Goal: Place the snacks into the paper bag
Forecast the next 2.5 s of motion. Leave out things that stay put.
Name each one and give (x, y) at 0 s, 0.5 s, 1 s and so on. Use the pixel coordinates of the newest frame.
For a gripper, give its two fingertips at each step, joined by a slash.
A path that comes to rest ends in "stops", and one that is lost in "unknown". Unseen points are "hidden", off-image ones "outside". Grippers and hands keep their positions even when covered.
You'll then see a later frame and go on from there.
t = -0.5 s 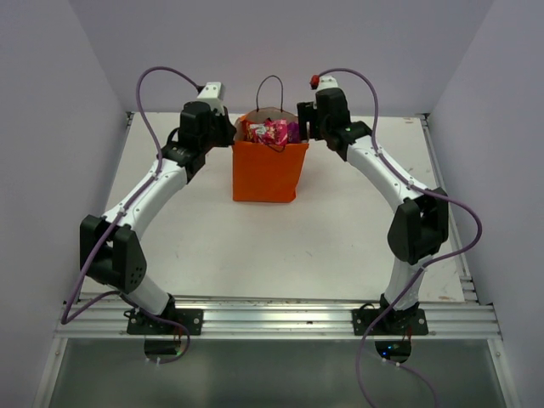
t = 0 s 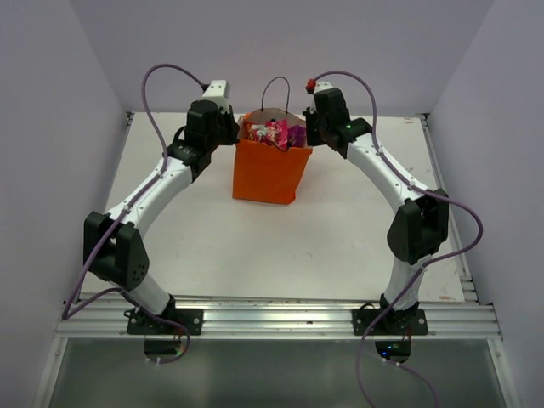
orange paper bag with snacks: (271, 158) (280, 160) (281, 174) (281, 191) (285, 199) (286, 199)
robot's left gripper: (240, 127)/(240, 127) (246, 131)/(246, 131) (251, 144)/(251, 144) (243, 166)/(243, 166) (240, 170)/(254, 172) (194, 131)/(221, 127)
robot's right gripper: (310, 136)/(310, 136) (311, 132)/(311, 132) (319, 149)/(319, 149) (319, 169)/(319, 169) (316, 175)/(327, 172) (352, 139)/(370, 138)

